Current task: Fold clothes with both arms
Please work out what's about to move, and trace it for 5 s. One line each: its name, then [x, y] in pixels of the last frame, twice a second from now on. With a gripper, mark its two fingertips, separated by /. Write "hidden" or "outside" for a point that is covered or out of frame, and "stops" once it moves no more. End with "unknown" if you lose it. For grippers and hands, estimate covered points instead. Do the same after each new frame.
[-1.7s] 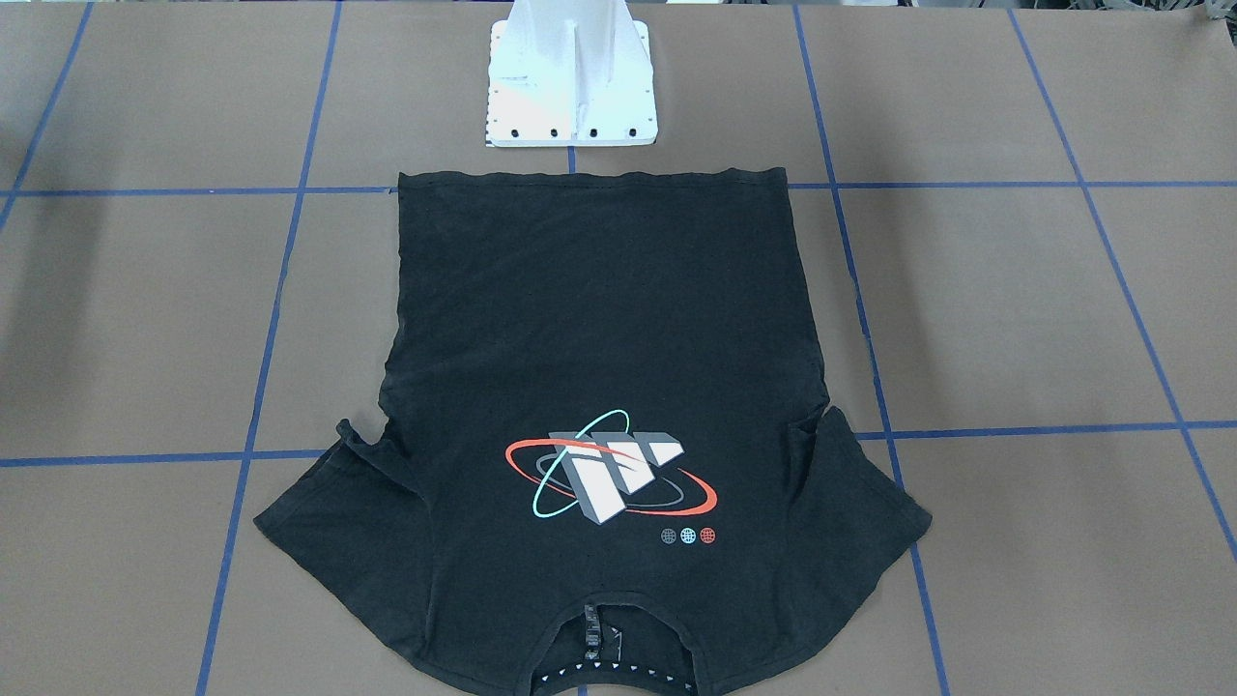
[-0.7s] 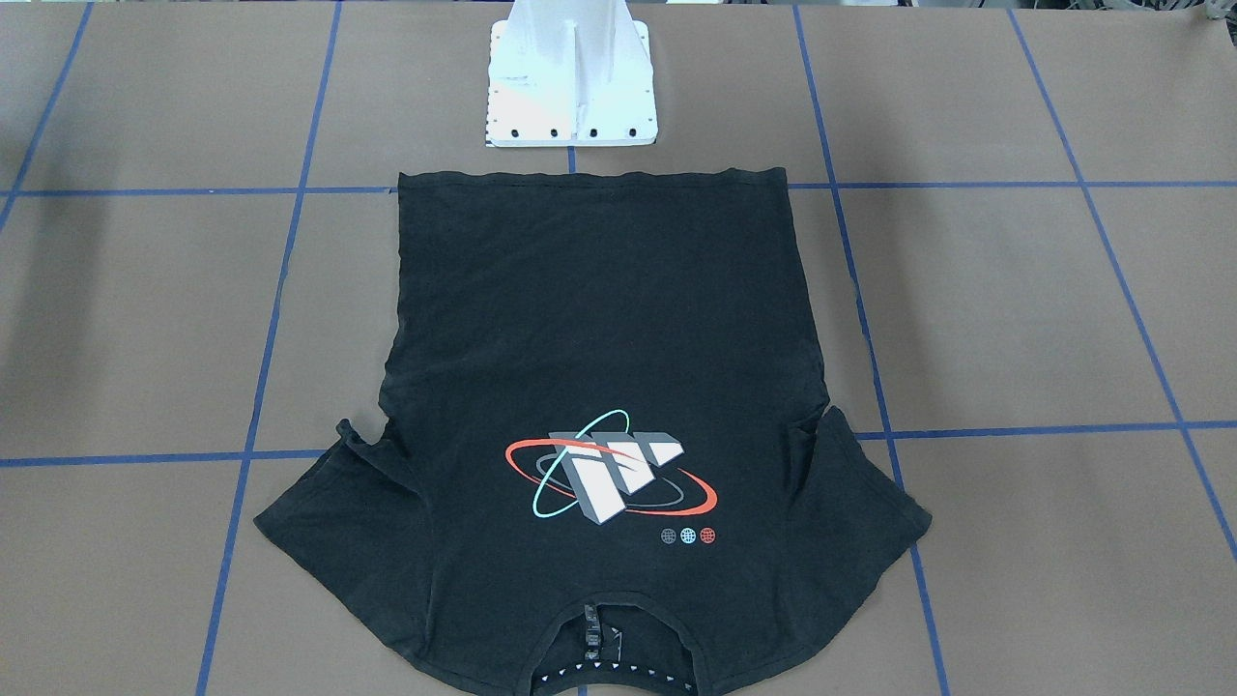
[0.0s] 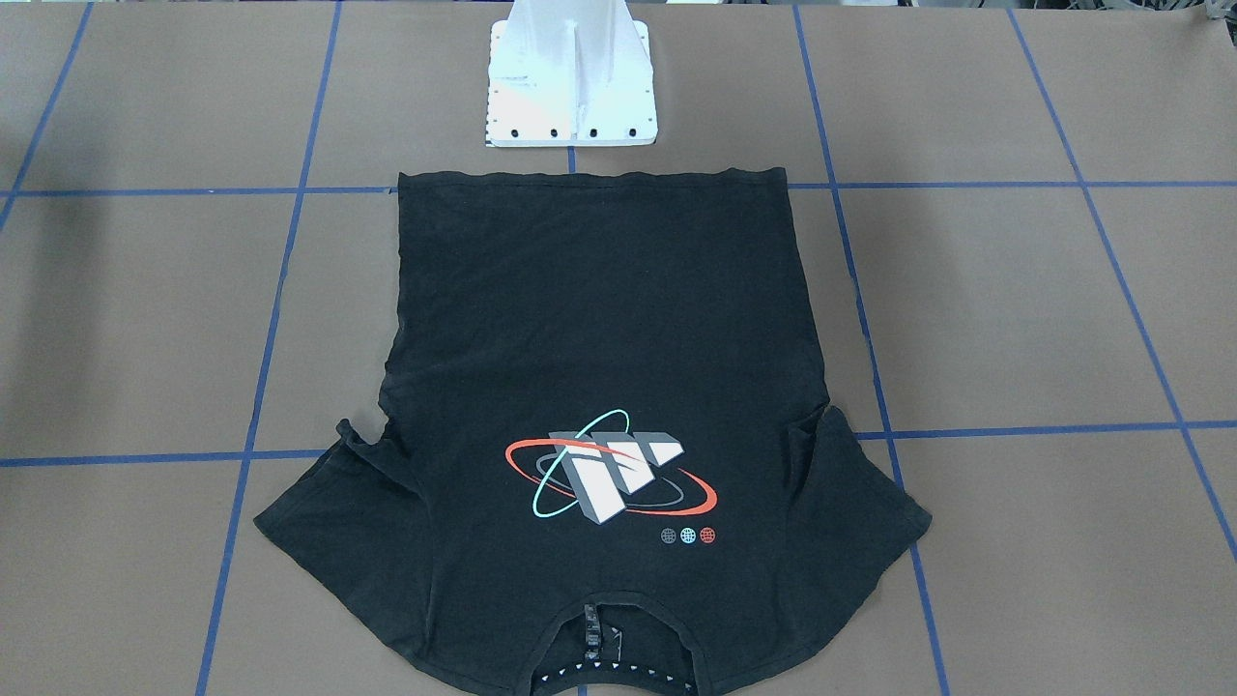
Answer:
robot's left gripper: outside outside outside outside/[1219, 326] outside/[1144, 364] [1223, 408]/[1128, 368] stops
robot's right gripper: outside outside outside [115, 461]/[26, 476] [269, 510]/[190, 518] [287, 524]/[223, 529] [292, 524]/[237, 527] [295, 522]/[251, 525] [283, 525]/[275, 526] [289, 530]/[288, 530] [370, 539]/[369, 539]

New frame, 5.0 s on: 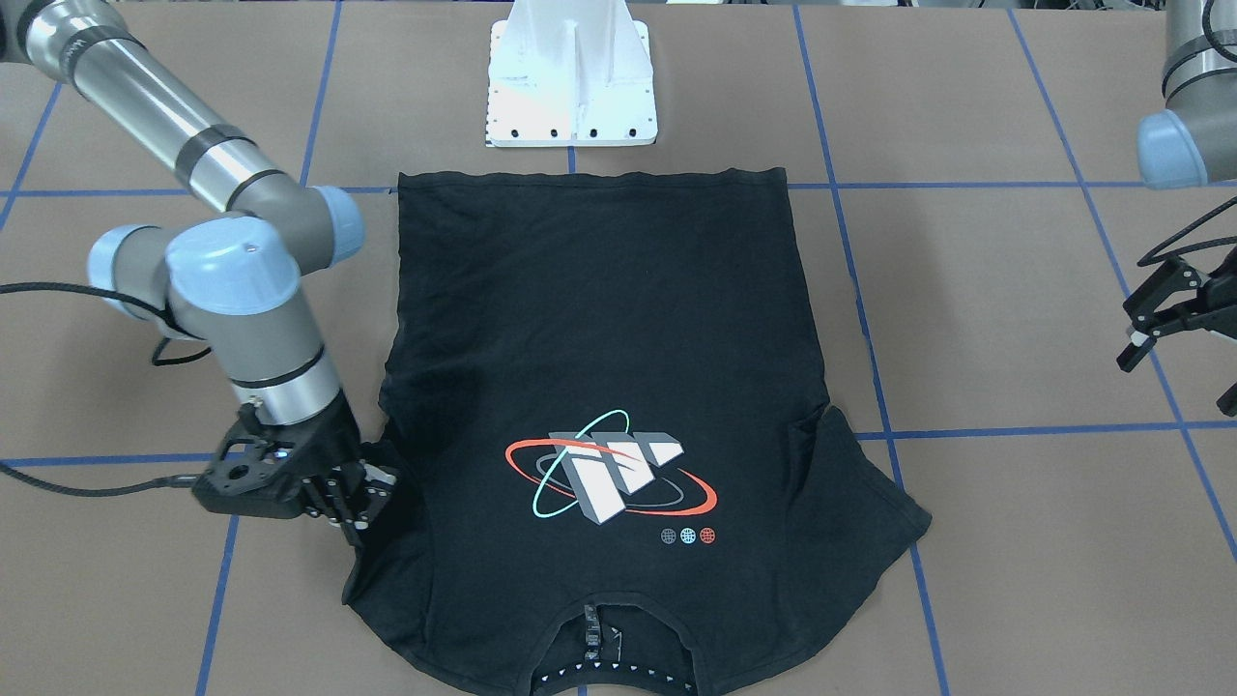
robot's left gripper: [1218, 410]/[1124, 370] [1218, 411]/[1124, 371] [1213, 414]/[1120, 373] [1186, 425]/[1095, 384] [1102, 451]/[1019, 424] [1033, 497]/[956, 486] [962, 511]/[894, 507] [939, 508]/[882, 506] [941, 522]/[904, 522] [950, 531]/[915, 532] [937, 533]/[914, 533]
robot's right gripper: [362, 538]/[361, 538] [473, 547]/[472, 547] [509, 544]/[508, 544] [543, 538]/[500, 529] [499, 495]/[417, 486] [332, 431]/[243, 434] [218, 378]/[128, 388] stops

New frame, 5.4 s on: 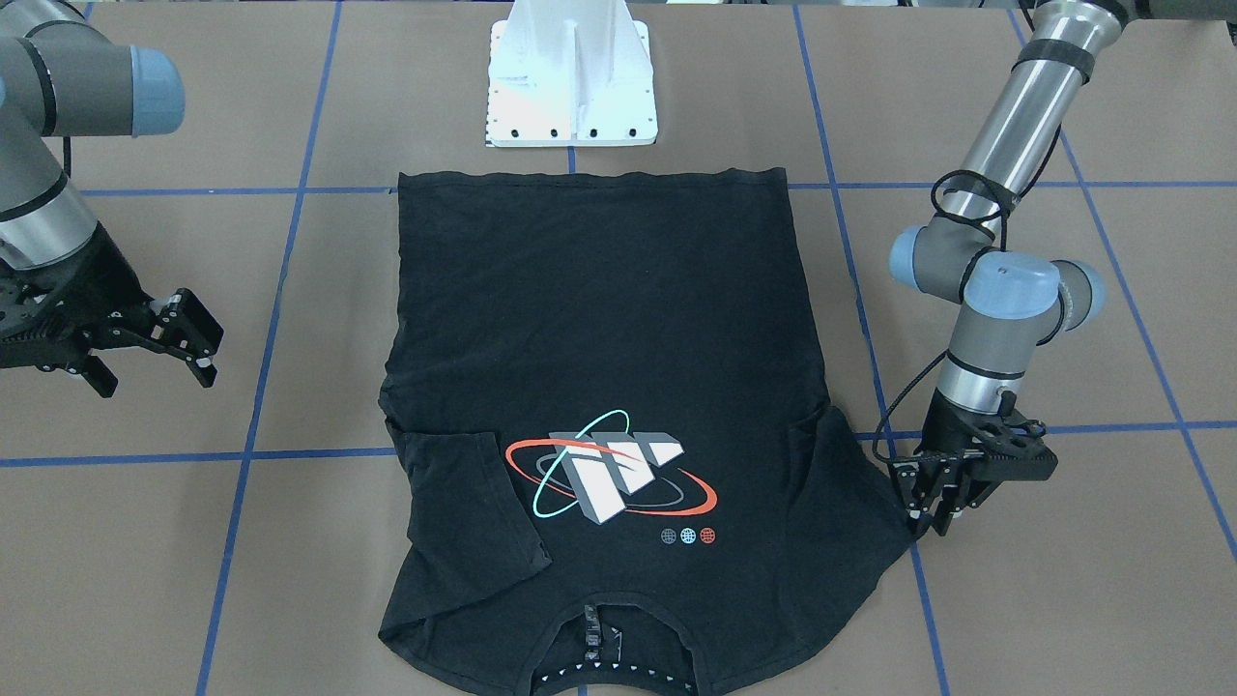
robot's left gripper: [936, 532]/[912, 532] [939, 530]/[915, 529] [938, 529]/[917, 528] [937, 528]/[916, 528] [933, 527]/[917, 527] [923, 526]/[923, 526] [897, 517]/[896, 517] [830, 519]/[829, 519] [725, 503]/[724, 503] [734, 502]/[709, 501] [811, 414]/[735, 398]
robot's right gripper: [211, 381]/[119, 391] [212, 381]/[121, 391] [213, 381]/[122, 391] [213, 382]/[122, 391] [213, 382]/[122, 391] [213, 382]/[122, 391] [213, 382]/[122, 391] [214, 382]/[123, 391] [214, 383]/[123, 392] [218, 387]/[128, 395] [259, 365]/[172, 373]

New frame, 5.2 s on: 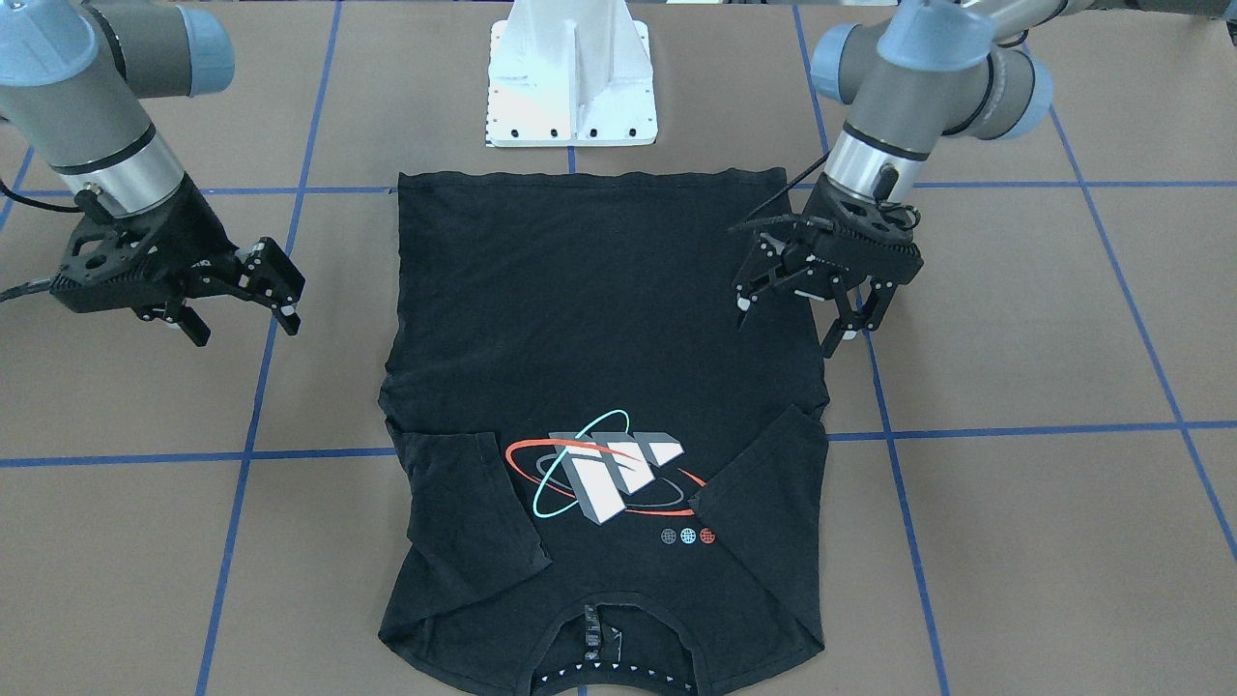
robot's left gripper: [822, 355]/[744, 332] [848, 272]/[779, 247] [816, 222]/[754, 203] [811, 193]/[754, 180] [802, 178]/[747, 167] [791, 180]/[750, 172] [792, 180]/[753, 175] [789, 182]/[756, 179] [783, 182]/[760, 180] [773, 181]/[771, 181] [767, 180]/[765, 180]
robot's right gripper: [295, 330]/[213, 340] [357, 224]/[284, 232] [399, 162]/[333, 168] [412, 150]/[348, 157] [415, 151]/[351, 157] [416, 151]/[352, 158] [415, 152]/[351, 159] [416, 152]/[351, 159] [416, 152]/[352, 159] [415, 155]/[351, 162] [408, 173]/[345, 175]

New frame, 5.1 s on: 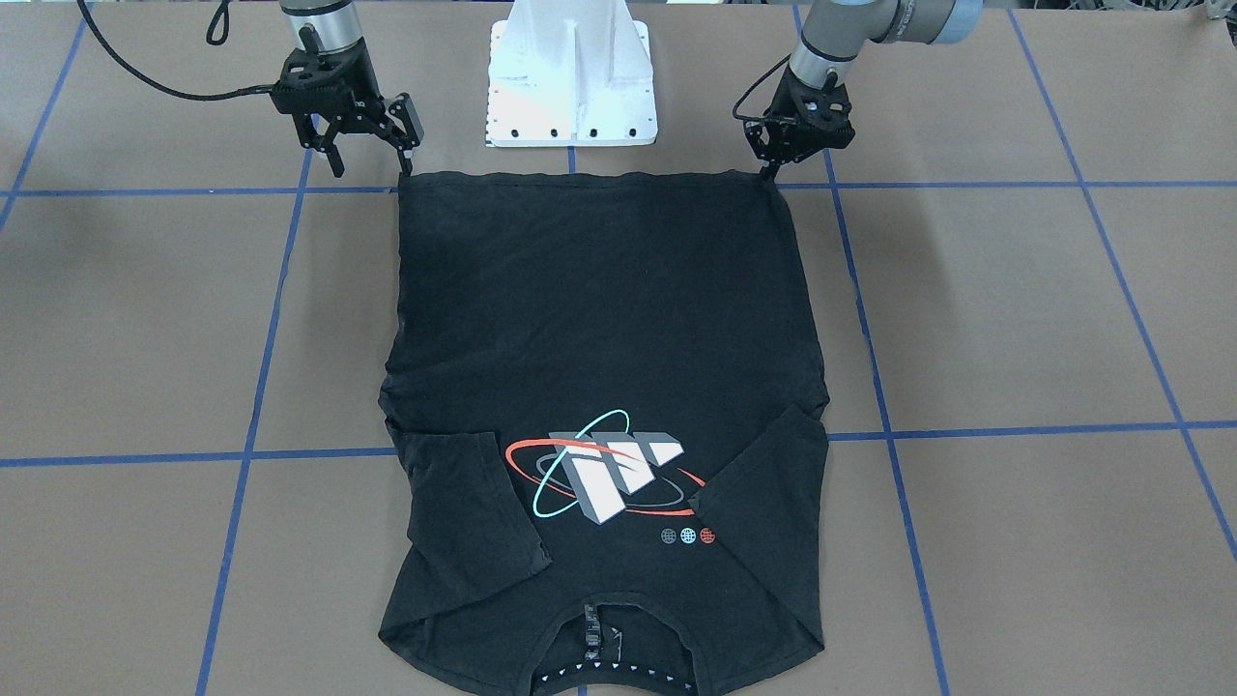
black printed T-shirt: [605, 433] [605, 433] [605, 433] [605, 433] [605, 433] [605, 433] [605, 433] [605, 428] [604, 369] [602, 298] [602, 296]
robot's left gripper: [766, 180]/[764, 180] [765, 182]/[763, 182] [765, 185]/[763, 185] [765, 187]/[764, 186] [765, 186]/[764, 186] [764, 183]/[762, 183] [762, 180]/[760, 180] [765, 155]/[763, 155] [765, 82]/[762, 81] outside [734, 66]/[732, 65]
robot's right gripper: [407, 176]/[345, 177] [420, 178]/[360, 177] [421, 180]/[380, 177] [422, 176]/[390, 175] [412, 176]/[405, 176] [407, 177]/[406, 177] [404, 184]/[403, 184] [398, 170]/[398, 170] [420, 65]/[420, 65] outside [416, 73]/[415, 73]

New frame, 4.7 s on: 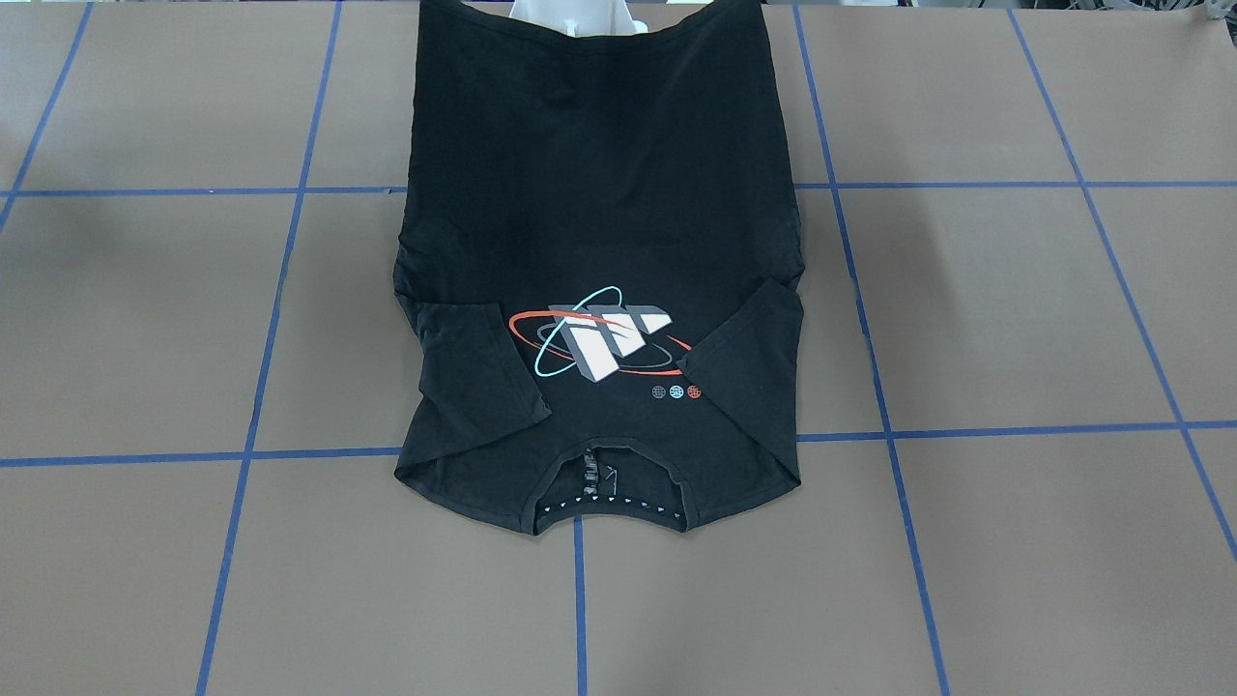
black printed T-shirt: [601, 271] [602, 312] [603, 353] [603, 373] [602, 380] [601, 384] [602, 388] [604, 392] [607, 398] [609, 405] [612, 412]
robot's left gripper: outside [734, 121]/[732, 120] [789, 204]/[786, 203] [800, 247]/[798, 246] [812, 278]/[810, 278] [813, 362]/[810, 362] [826, 416]/[824, 416] [826, 466]/[823, 466] [846, 488]/[843, 488] [857, 494]/[852, 494] [877, 490]/[819, 481]
robot's right gripper: outside [415, 127]/[414, 127] [394, 186]/[394, 186] [374, 239]/[374, 239] [370, 310]/[370, 310] [367, 356]/[366, 356] [359, 386]/[359, 386] [357, 415]/[356, 415] [348, 425]/[347, 425] [338, 432]/[337, 432] [364, 437]/[312, 430]

